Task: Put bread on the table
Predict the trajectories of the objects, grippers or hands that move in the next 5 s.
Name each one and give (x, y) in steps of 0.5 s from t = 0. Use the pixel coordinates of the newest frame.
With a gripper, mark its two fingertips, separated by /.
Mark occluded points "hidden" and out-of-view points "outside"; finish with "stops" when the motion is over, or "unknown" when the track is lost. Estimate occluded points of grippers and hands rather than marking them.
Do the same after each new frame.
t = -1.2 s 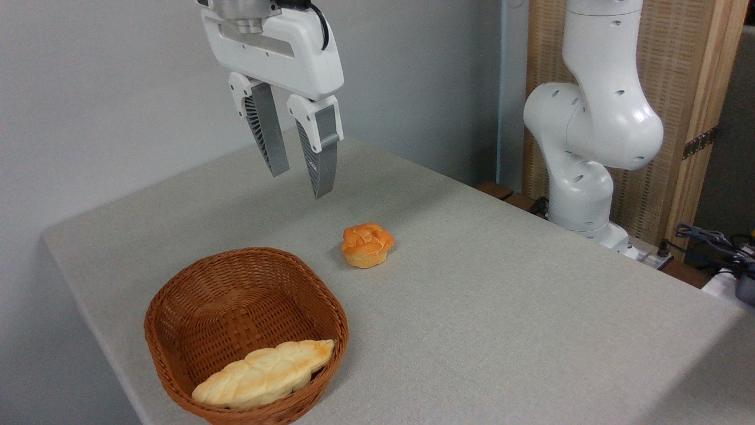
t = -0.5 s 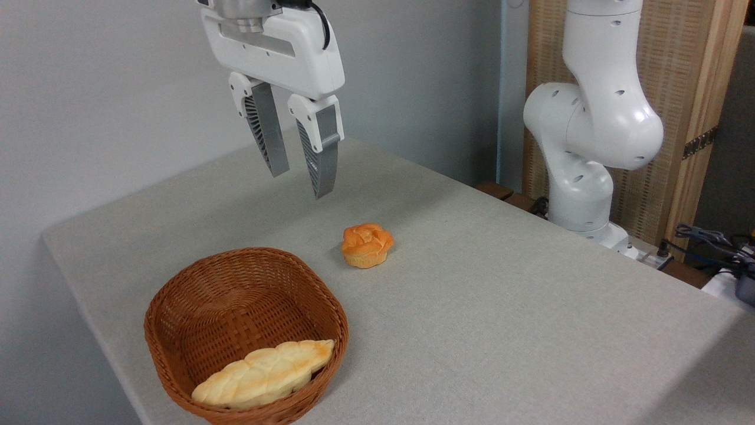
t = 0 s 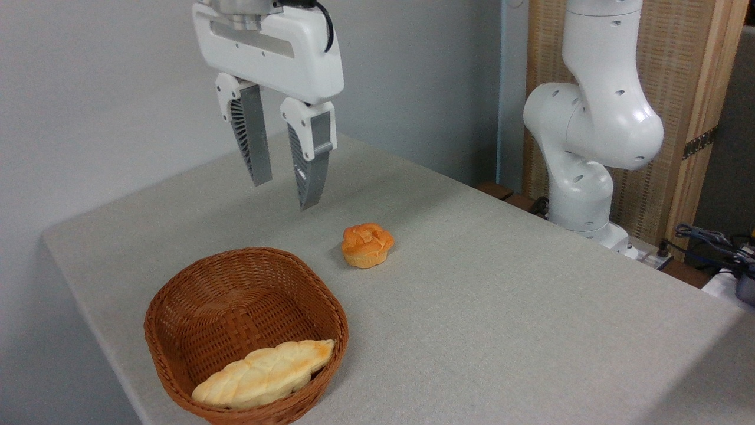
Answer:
long pale yellow bread: (264, 374) (264, 374) (264, 374) (264, 374) (264, 375) (264, 375) (264, 375) (264, 375) (264, 375) (262, 373) (254, 337)
robot gripper: (263, 183)/(310, 207) (264, 251)/(303, 279) (264, 314)/(295, 346) (265, 340)/(289, 371) (267, 349)/(286, 380) (265, 353)/(282, 385) (263, 357)/(278, 391) (263, 365)/(276, 400) (264, 368)/(275, 396) (261, 366)/(274, 388) (253, 328)/(268, 348)

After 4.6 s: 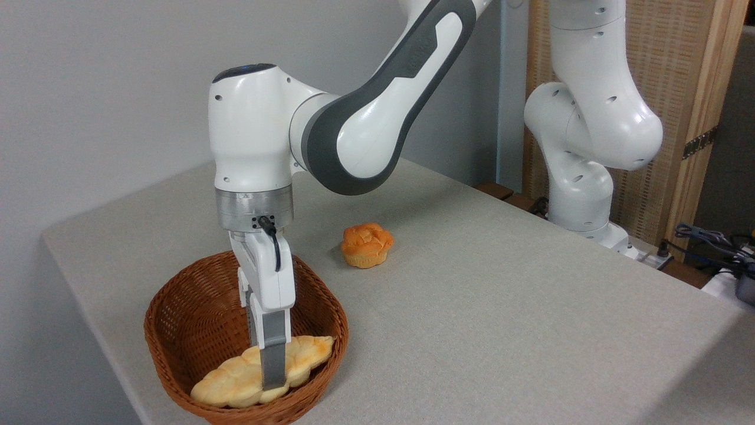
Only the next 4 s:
long pale yellow bread: (262, 372) (252, 328) (309, 269) (365, 209) (392, 220) (411, 248) (430, 276) stops
robot gripper: (261, 365)/(274, 387) (251, 319)/(267, 338) (303, 262)/(323, 278) (354, 205)/(379, 219) (359, 188)/(389, 204) (352, 181)/(387, 202) (346, 174)/(385, 199) (304, 172)/(344, 199) (252, 172)/(293, 199)

